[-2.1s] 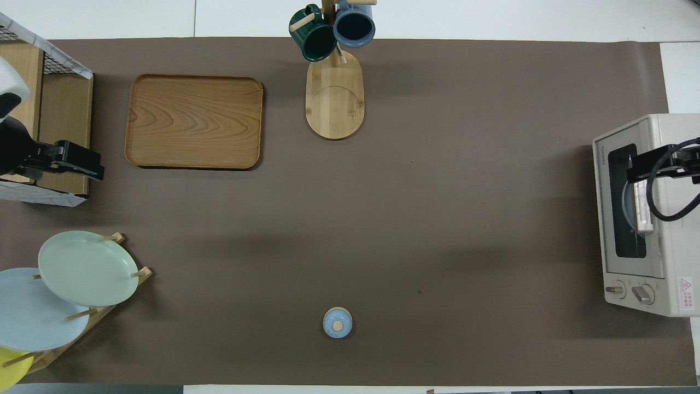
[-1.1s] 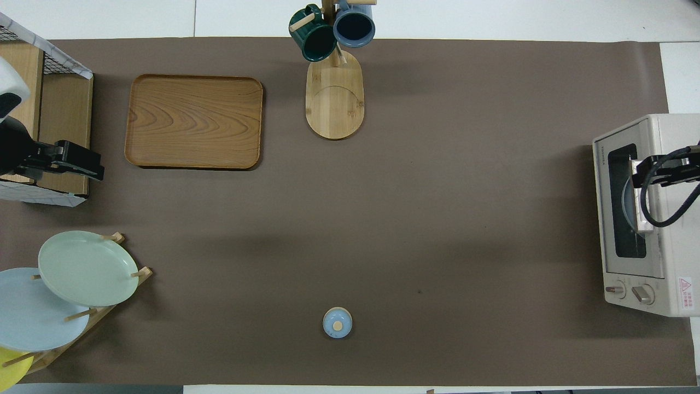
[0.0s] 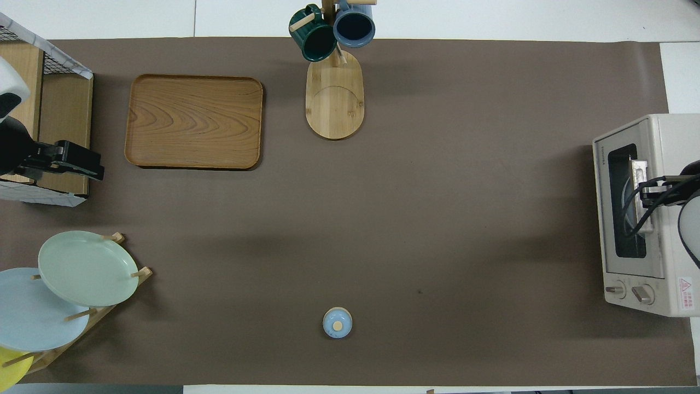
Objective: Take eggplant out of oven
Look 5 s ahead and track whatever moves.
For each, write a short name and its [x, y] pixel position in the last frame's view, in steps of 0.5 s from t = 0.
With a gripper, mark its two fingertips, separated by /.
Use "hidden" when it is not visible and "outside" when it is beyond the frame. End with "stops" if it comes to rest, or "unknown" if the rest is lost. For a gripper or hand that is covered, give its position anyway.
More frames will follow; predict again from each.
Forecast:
toaster oven door: [629, 200] [625, 200] [593, 200] [575, 204] [570, 205] stops
light blue plate: [661, 204] [661, 204] hidden hidden hidden hidden hidden hidden [617, 203] [612, 200] [608, 202]
robot's right gripper: [649, 203]/[648, 203] [638, 205]/[637, 205] [571, 204]/[571, 204] [539, 205]/[538, 205] [530, 206]/[530, 206] [523, 207]/[523, 207] [537, 193]/[529, 193] [575, 200]/[561, 198] [590, 203]/[576, 203] [584, 209]/[572, 210] [584, 211]/[573, 211]

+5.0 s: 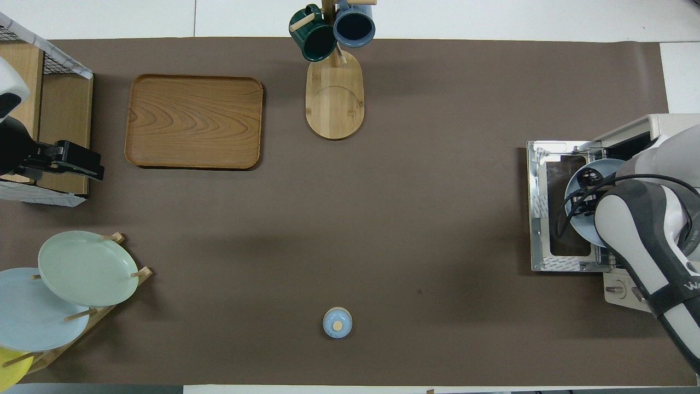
light blue plate: [608, 202] [608, 202] [608, 202] [607, 202] [596, 200] [486, 210] [384, 221] [358, 225] [332, 230] stops
dark purple eggplant: [604, 200] [604, 200] [604, 200] [603, 200] [591, 198] [499, 206] [401, 217] [377, 222] [353, 230] hidden [327, 232]
robot's left gripper: [96, 172]/[38, 172] [96, 172]/[38, 172] [96, 172]/[38, 172] [96, 172]/[38, 172] [96, 172]/[38, 172] [96, 172]/[38, 172] [96, 172]/[38, 172] [96, 172]/[38, 172] [96, 172]/[38, 172] [99, 173]/[40, 173] [156, 180]/[98, 182]
robot's right gripper: [584, 211]/[573, 211] [584, 205]/[571, 205] [571, 207]/[558, 208] [565, 211]/[560, 211] [536, 201]/[535, 201] [425, 219]/[424, 219] [340, 229]/[339, 229] [297, 234]/[296, 234] [302, 225]/[285, 223] [404, 173]/[386, 174] [480, 187]/[475, 188]

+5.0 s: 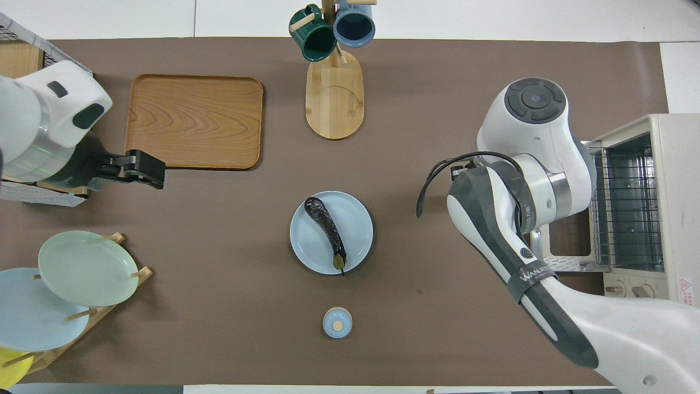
toaster oven door: [567, 206] [567, 206] [567, 206] [582, 203] [607, 200] [627, 200] stops
dark purple eggplant: [327, 232] [327, 232] [328, 232] [329, 232] [328, 230] [326, 227] [270, 189] [203, 155] [188, 127] stops
robot's left gripper: [160, 181]/[103, 184] [278, 195]/[231, 215] [337, 205]/[303, 230] [338, 204]/[308, 228] [335, 209]/[313, 226] [328, 208]/[316, 216] [252, 150]/[237, 156] [195, 117]/[181, 122] [192, 108]/[178, 111] [199, 104]/[166, 111] [166, 87]/[123, 96]
robot's right gripper: [480, 189]/[477, 189] [510, 199]/[508, 199] [521, 203]/[518, 204] [538, 200]/[535, 201] [638, 191]/[632, 193] [661, 178]/[643, 185] [684, 182]/[642, 189] [689, 179]/[632, 182] outside/[642, 185] stops

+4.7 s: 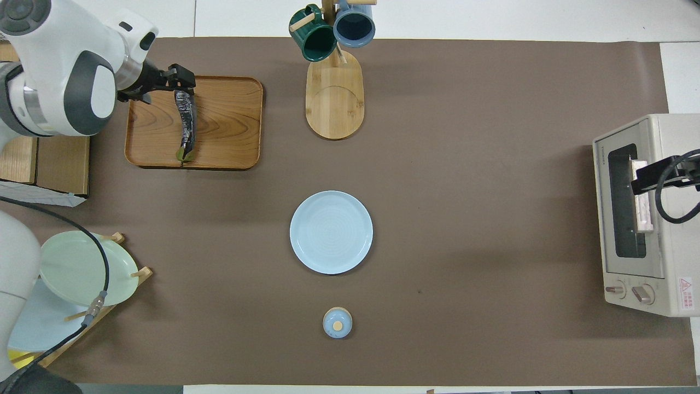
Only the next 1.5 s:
robot's left gripper: [189, 90]/[150, 98] [138, 96]/[89, 107] [106, 140]/[45, 149] [125, 195]/[67, 202]

